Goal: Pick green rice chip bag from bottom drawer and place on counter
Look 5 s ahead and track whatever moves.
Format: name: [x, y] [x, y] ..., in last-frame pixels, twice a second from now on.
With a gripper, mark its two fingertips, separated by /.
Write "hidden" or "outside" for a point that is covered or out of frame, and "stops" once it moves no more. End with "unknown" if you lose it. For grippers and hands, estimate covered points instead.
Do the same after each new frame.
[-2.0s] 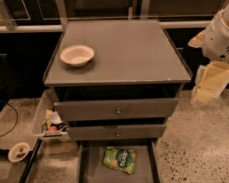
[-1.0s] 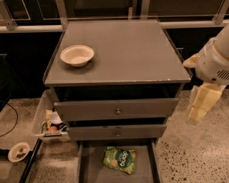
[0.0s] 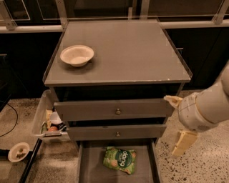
robot gripper: [164, 98]/[173, 156] [159, 105]/[167, 159] [156, 113]/[158, 162] [151, 123]/[146, 167] [146, 129]/[142, 169] [143, 132]/[140, 171] [143, 135]/[138, 173] [137, 145]/[132, 180] [133, 150]/[130, 182] [131, 148]/[128, 180] [131, 147]/[127, 178]

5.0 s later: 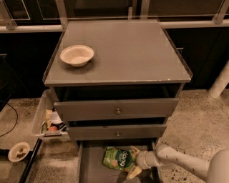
green rice chip bag: [120, 160] [120, 160] [120, 160] [120, 160] [119, 160] [119, 160] [119, 159] [119, 159] [120, 160] [124, 159] [130, 157]
robot gripper: [131, 147]/[127, 178] [129, 145]/[125, 175] [126, 145]/[123, 174] [124, 145]/[121, 174] [123, 148]/[120, 171] [122, 151]/[120, 167] [121, 153]/[120, 165] [121, 153]/[120, 165] [122, 154]/[121, 164] [125, 154]/[124, 161] [132, 152]/[130, 159]

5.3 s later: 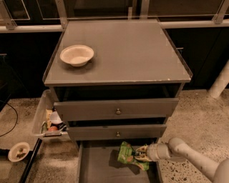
green rice chip bag: [134, 156] [137, 155] [140, 155] [142, 152] [145, 144] [147, 136] [148, 134] [149, 126] [153, 112] [157, 85] [160, 74]
robot gripper: [136, 150]/[135, 157] [138, 150]/[137, 157] [140, 150]/[140, 157] [143, 147]/[143, 155] [145, 139]/[145, 148] [147, 132]/[148, 141] [147, 129]/[149, 138] [150, 122]/[152, 132] [156, 107]/[157, 118] [162, 79]/[163, 92] [165, 68]/[166, 81]

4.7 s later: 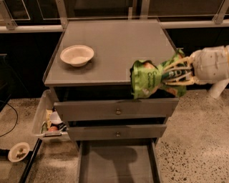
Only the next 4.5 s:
green rice chip bag: [158, 76] [161, 73] [157, 65] [150, 55] [144, 45] [138, 48] [135, 50] [135, 49] [137, 46] [138, 44]
robot gripper: [164, 70]/[165, 83] [166, 67]/[167, 80] [162, 59]/[163, 71] [156, 48]/[156, 60] [149, 38]/[148, 49] [142, 41]/[141, 51] [137, 44]/[136, 53] [137, 41]/[137, 56] [137, 35]/[140, 65] [137, 30]/[142, 70]

